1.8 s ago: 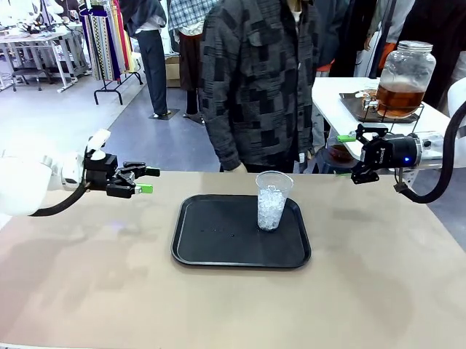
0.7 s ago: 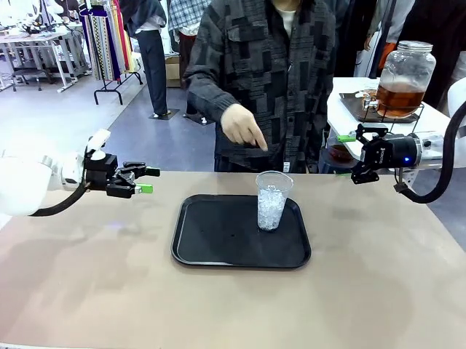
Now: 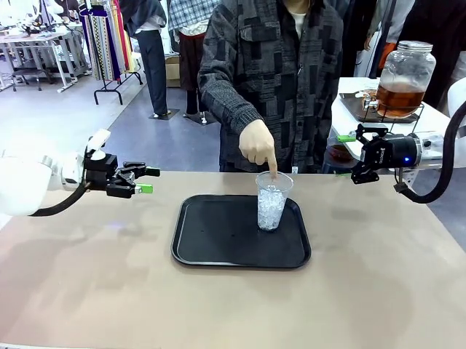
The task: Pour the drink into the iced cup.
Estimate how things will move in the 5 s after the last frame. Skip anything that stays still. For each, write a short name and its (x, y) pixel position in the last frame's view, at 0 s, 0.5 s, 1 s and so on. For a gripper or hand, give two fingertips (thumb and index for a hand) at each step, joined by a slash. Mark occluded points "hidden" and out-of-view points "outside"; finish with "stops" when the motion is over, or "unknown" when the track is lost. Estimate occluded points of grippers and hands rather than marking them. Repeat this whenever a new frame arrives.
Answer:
robot's right gripper: (336, 172)/(338, 140) (336, 172)/(338, 140) (332, 166)/(340, 147) (334, 165)/(341, 152) (332, 162)/(341, 154) (325, 163)/(333, 175) (312, 170)/(318, 187) (313, 171)/(318, 187) (303, 180)/(309, 197) (295, 187)/(301, 206) (286, 191)/(290, 210)

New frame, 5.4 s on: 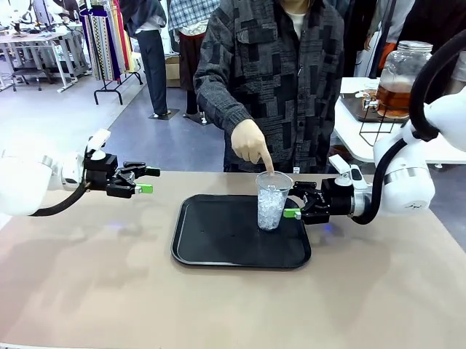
clear plastic cup with ice: (272, 201) (272, 201) (272, 201) (272, 201) (271, 201) (276, 185) (287, 150) (289, 137) stops
hand on the left: (261, 157)/(272, 175) (237, 142)/(235, 149) (221, 177)/(215, 185) (221, 177)/(216, 185) (221, 177)/(216, 185) (221, 177)/(215, 186) (221, 177)/(215, 186) (221, 177)/(215, 186) (252, 140)/(249, 150) (281, 113)/(279, 128) (294, 110)/(292, 129)
robot's right gripper: (279, 194)/(283, 213) (272, 196)/(277, 216) (264, 196)/(268, 215) (262, 198)/(265, 213) (261, 199)/(263, 211) (263, 191)/(266, 202) (277, 145)/(282, 152) (278, 135)/(283, 141) stops

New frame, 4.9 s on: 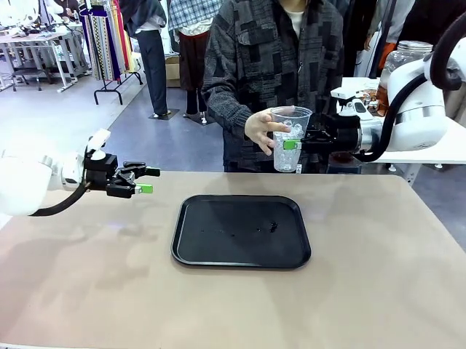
clear plastic cup with ice: (289, 139) (289, 139) (289, 138) (289, 138) (293, 138) (288, 135) (285, 135) (282, 134) (280, 133) (287, 131) (310, 125)
hand on the left: (293, 109)/(290, 129) (298, 113)/(301, 126) (299, 113)/(301, 125) (299, 113)/(301, 124) (301, 112)/(304, 124) (298, 110)/(299, 122) (295, 109)/(296, 121) (292, 108)/(292, 121) (290, 107)/(291, 120) (294, 106)/(299, 117) (314, 101)/(327, 105)
robot's right gripper: (278, 137)/(283, 143) (278, 137)/(283, 143) (278, 137)/(283, 143) (278, 136)/(283, 142) (282, 136)/(288, 144) (305, 140)/(313, 149) (328, 156)/(337, 172) (337, 162)/(346, 179) stops

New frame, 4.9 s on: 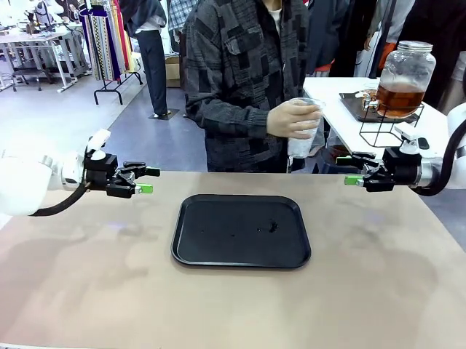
clear plastic cup with ice: (304, 127) (336, 115) (340, 120) (348, 124) (356, 124) stops
hand on the left: (306, 103)/(320, 108) (344, 97)/(358, 96) (363, 99)/(373, 93) (374, 99)/(381, 92) stops

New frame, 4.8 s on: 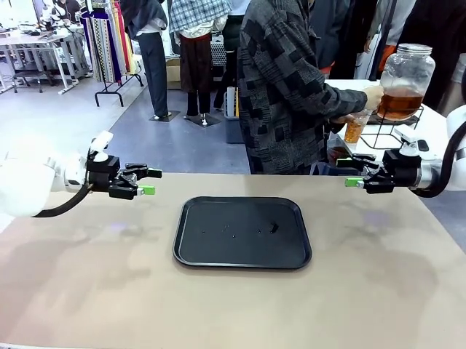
clear plastic cup with ice: (358, 124) (358, 124) (357, 124) (353, 124) (344, 121) (339, 114) (355, 97) (369, 100) (372, 104) stops
hand on the left: (376, 101)/(383, 94) (375, 101)/(381, 94) (372, 101)/(378, 96) (371, 99)/(378, 93) (376, 98)/(385, 93) (367, 103)/(374, 106) (348, 118)/(351, 124) (340, 124)/(342, 130) (338, 126)/(339, 133) (336, 130)/(336, 137) (323, 141)/(320, 149)
hand on the right: (355, 120)/(363, 113) (355, 120)/(363, 113) (353, 120)/(362, 113) (349, 121)/(359, 113) outside outside (359, 94)/(362, 88) (374, 97)/(377, 91) (370, 100)/(376, 91) (363, 98)/(369, 84) outside

